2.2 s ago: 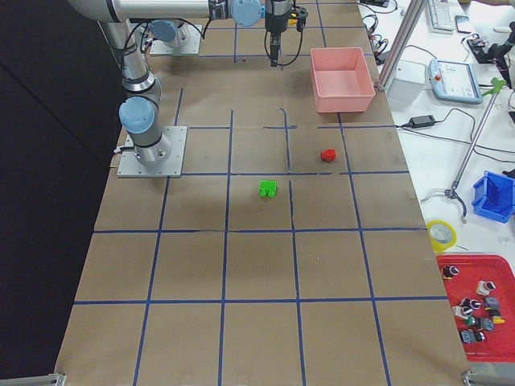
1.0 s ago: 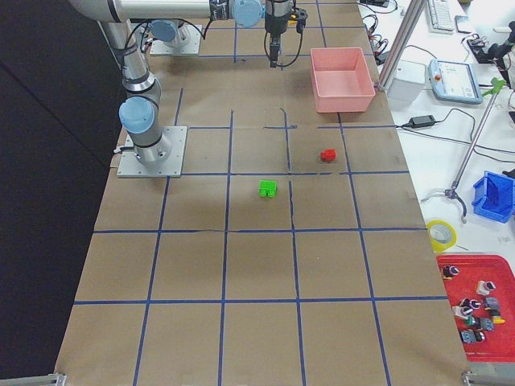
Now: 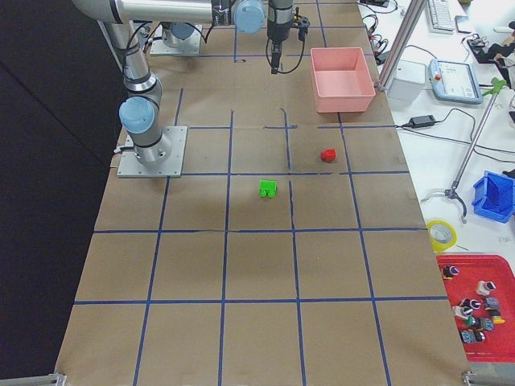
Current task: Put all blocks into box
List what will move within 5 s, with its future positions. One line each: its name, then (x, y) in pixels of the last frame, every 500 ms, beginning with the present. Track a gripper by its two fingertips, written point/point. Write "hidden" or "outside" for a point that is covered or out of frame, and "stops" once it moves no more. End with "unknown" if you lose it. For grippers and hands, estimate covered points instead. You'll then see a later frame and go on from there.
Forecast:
green block: (268, 188) (268, 188) (268, 188) (268, 188) (268, 188) (268, 188) (268, 188) (268, 188) (268, 188) (273, 172) (278, 156)
robot's left gripper: outside outside outside outside (265, 2)/(260, 10) (265, 10)/(260, 17) (263, 13)/(259, 18) (263, 13)/(261, 16) outside/(267, 3) outside outside
robot's right gripper: (276, 59)/(275, 75) (276, 91)/(278, 109) (268, 140)/(269, 160) (263, 165)/(263, 184) (264, 177)/(264, 196) (266, 179)/(265, 197) (267, 179)/(267, 198) (267, 180)/(267, 199) (267, 184)/(267, 198) (270, 184)/(270, 197) (276, 159)/(277, 172)

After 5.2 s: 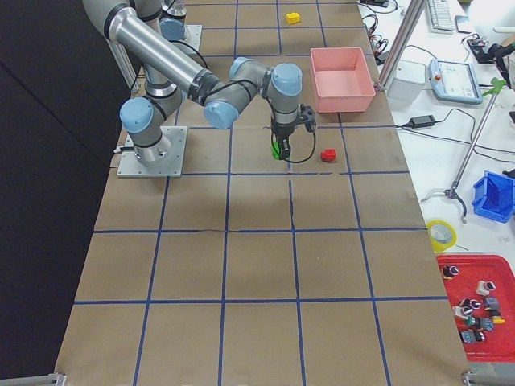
green block: (279, 150) (295, 118) (316, 98) (331, 80) (338, 68) (341, 59) (345, 59) (347, 78) (349, 91) stops
blue block: hidden (327, 6) (336, 33) hidden (329, 73) hidden hidden hidden (328, 72) stops
robot's left gripper: outside (331, 7)/(333, 10) (340, 32)/(343, 36) (339, 54)/(341, 58) (341, 41)/(346, 50) (338, 5)/(343, 14) outside outside outside outside (290, 3)/(298, 10)
robot's right gripper: (279, 147)/(282, 160) (295, 114)/(300, 126) (317, 93)/(325, 104) (330, 73)/(338, 85) (337, 62)/(345, 73) (341, 51)/(350, 62) (341, 43)/(353, 57) (340, 45)/(352, 60) (334, 76)/(347, 91) (320, 119)/(330, 135) (321, 139)/(327, 155)

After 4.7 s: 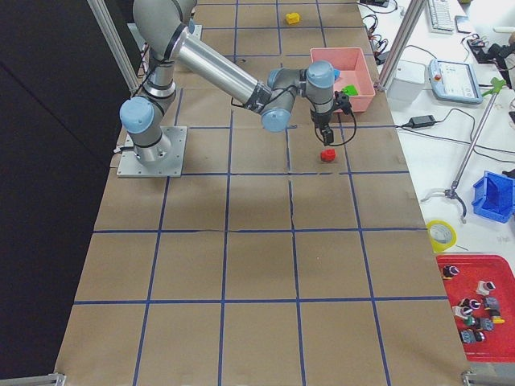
red block: (327, 155) (327, 155) (327, 155) (324, 145) (319, 130) (324, 105) (332, 73) (333, 77) (329, 86) stops
robot's left gripper: outside/(300, 1) (291, 6)/(299, 13) (292, 13)/(299, 21) (291, 15)/(298, 23) (291, 16)/(297, 22) (292, 17)/(297, 22) (295, 9)/(300, 14) outside outside outside (330, 6)/(331, 12)
robot's right gripper: (319, 127)/(327, 144) (323, 143)/(328, 159) (329, 148)/(333, 163) (330, 153)/(332, 160) (324, 136)/(326, 142) (320, 94)/(322, 101) (335, 70)/(337, 77) (343, 66)/(345, 74) (340, 61)/(345, 79) (340, 63)/(346, 81) (322, 77)/(329, 94)

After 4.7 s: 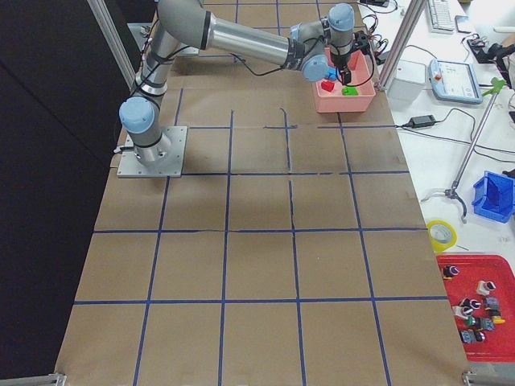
yellow block: hidden hidden (331, 41) (333, 55) (332, 67) (328, 74) (325, 75) stops
robot's left gripper: outside (332, 16)/(332, 23) (333, 40)/(333, 47) (336, 54)/(337, 61) (337, 49)/(338, 60) (331, 22)/(332, 34) outside/(302, 1) outside outside stops
robot's right gripper: (337, 67)/(344, 84) (310, 80)/(317, 97) (272, 60)/(276, 76) (258, 46)/(260, 61) (253, 50)/(255, 65) (253, 51)/(255, 66) (257, 55)/(258, 71) (260, 59)/(261, 75) stops

